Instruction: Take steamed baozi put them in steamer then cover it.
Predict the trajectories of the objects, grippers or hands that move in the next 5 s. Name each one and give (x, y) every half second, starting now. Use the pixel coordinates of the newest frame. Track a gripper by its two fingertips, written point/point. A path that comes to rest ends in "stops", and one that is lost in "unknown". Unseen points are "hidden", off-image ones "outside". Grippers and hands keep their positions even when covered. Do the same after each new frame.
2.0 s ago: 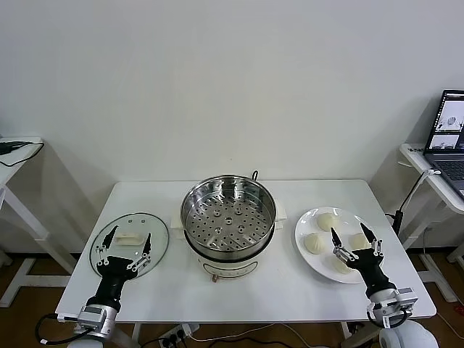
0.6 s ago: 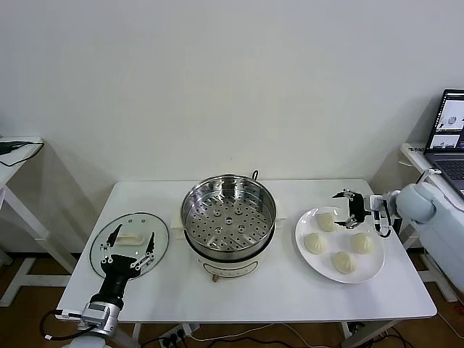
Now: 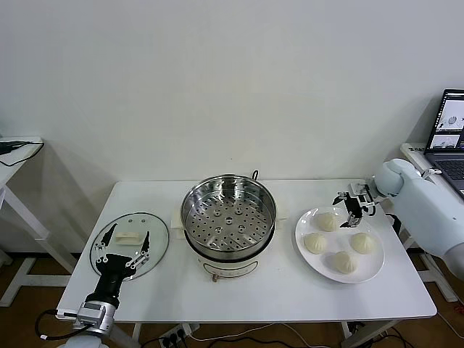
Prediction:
white baozi: (328, 221) (328, 221) (328, 221) (328, 222) (334, 200) (299, 174) (255, 186) (241, 192) (229, 196) (230, 199) (230, 202)
robot's left gripper: (117, 223)/(151, 230) (115, 225)/(149, 232) (114, 226)/(148, 233) (113, 226)/(148, 233) (115, 225)/(150, 232) (109, 224)/(144, 232) (102, 225)/(137, 233) (95, 227)/(131, 234) (94, 228)/(129, 235) (94, 229)/(130, 236) (99, 228)/(135, 235)
robot's right gripper: (334, 204)/(340, 226) (329, 208)/(336, 230) (328, 211)/(334, 229) (330, 212)/(336, 228) (325, 181)/(336, 198) (277, 173)/(297, 184) (238, 189)/(261, 192) (221, 194)/(241, 195) (220, 200)/(239, 202) (216, 195)/(242, 200) (251, 170)/(277, 186)

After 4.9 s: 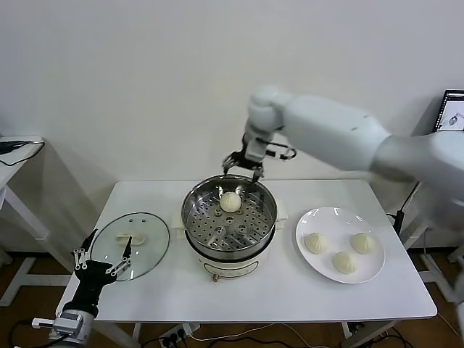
white baozi: (315, 243) (315, 243) (315, 243) (315, 243) (315, 243) (315, 243) (320, 238) (324, 214) (293, 197) (246, 199) (212, 210)
robot's left gripper: (98, 228)/(134, 236) (104, 226)/(140, 234) (105, 225)/(140, 233) (106, 227)/(141, 234) (106, 229)/(140, 236) (106, 229)/(141, 237) (108, 229)/(143, 236) (112, 226)/(147, 235) (110, 222)/(145, 231) (98, 223)/(134, 231) (90, 223)/(126, 231)
robot's right gripper: (237, 172)/(264, 184) (299, 185)/(316, 209) (320, 210)/(331, 235) (319, 225)/(327, 249) (315, 229)/(321, 253) (313, 232)/(318, 251) (322, 226)/(327, 245) (322, 200)/(328, 221) (285, 187)/(291, 210) (234, 197)/(239, 219) (210, 205)/(214, 225)

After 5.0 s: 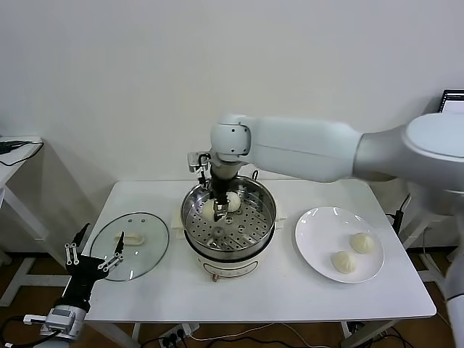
white baozi: (212, 210) (204, 218) stops
white baozi: (344, 262) (344, 262) (344, 262) (344, 262) (344, 262) (344, 262) (344, 262) (344, 262) (344, 262) (338, 236) (323, 199)
robot's left gripper: (90, 223)/(126, 231) (89, 225)/(125, 232) (91, 226)/(127, 233) (95, 224)/(131, 232) (97, 224)/(134, 232) (96, 225)/(132, 233) (97, 227)/(133, 234) (98, 228)/(133, 235) (98, 228)/(134, 236) (98, 227)/(133, 235) (96, 225)/(133, 233)
robot's right gripper: (210, 205)/(214, 225) (204, 211)/(208, 232) (215, 198)/(220, 222) (290, 187)/(300, 213) (338, 222)/(352, 248) (344, 235)/(355, 261) (344, 244)/(355, 269) (344, 249)/(355, 274) (344, 251)/(352, 272) (346, 234)/(355, 255) (313, 183)/(326, 204)

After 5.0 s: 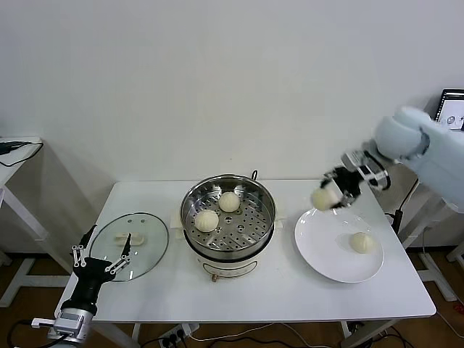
white baozi: (323, 199) (266, 184) (237, 207) (230, 230) (227, 239) stops
robot's left gripper: (96, 225)/(133, 233) (93, 226)/(130, 234) (90, 227)/(126, 235) (90, 229)/(126, 236) (89, 230)/(124, 237) (89, 229)/(125, 236) (91, 227)/(127, 235) (96, 226)/(132, 234) (99, 227)/(134, 235) stops
robot's right gripper: (313, 183)/(326, 204) (253, 180)/(275, 193) (224, 211)/(248, 215) (217, 235)/(242, 236) (214, 244)/(238, 244) (213, 235)/(243, 238) (254, 192)/(281, 208) (332, 198)/(348, 223) (363, 215)/(373, 240) (366, 223)/(375, 248) (362, 227)/(371, 251)

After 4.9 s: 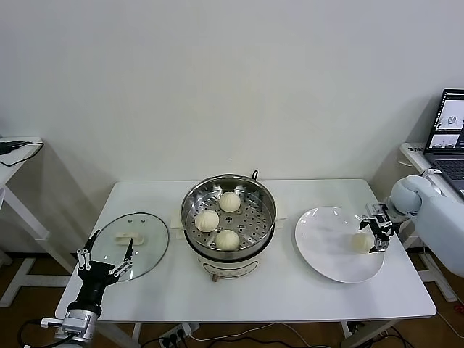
white baozi: (362, 243) (362, 243) (362, 243) (362, 232) (342, 211) (301, 204) (269, 205) (256, 212) (248, 218) (249, 220) (250, 221)
robot's left gripper: (100, 230)/(135, 237) (100, 230)/(134, 238) (101, 230)/(135, 238) (101, 227)/(136, 235) (104, 224)/(139, 232) (99, 220)/(134, 229) (94, 221)/(130, 228) (92, 222)/(128, 229) (93, 224)/(128, 231) (94, 225)/(129, 231) (97, 227)/(131, 233)
robot's right gripper: (362, 226)/(371, 251) (361, 229)/(370, 253) (362, 233)/(369, 252) (361, 221)/(368, 241) (343, 198)/(349, 220) (294, 188)/(301, 212) (262, 196)/(268, 217) (248, 205)/(253, 225) (246, 211)/(251, 230) (248, 211)/(254, 232) (252, 190)/(258, 214)

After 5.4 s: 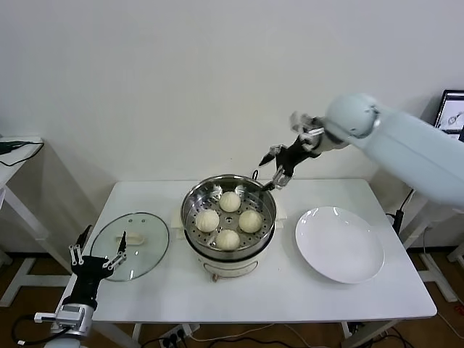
robot's left gripper: (92, 225)/(128, 231) (86, 220)/(123, 224) (87, 217)/(125, 221) (87, 219)/(124, 224) (91, 228)/(126, 236) (108, 235)/(129, 249) (119, 235)/(130, 250) (123, 225)/(132, 241) (127, 218)/(135, 234) (129, 215)/(135, 227) (133, 220)/(135, 224)
robot's right gripper: (261, 164)/(261, 190) (300, 113)/(282, 136) (358, 126)/(329, 135) (370, 179)/(340, 180) (370, 212)/(339, 210) (366, 221)/(336, 218) (365, 224)/(335, 221) (366, 225)/(336, 222) (367, 227)/(337, 223) stops

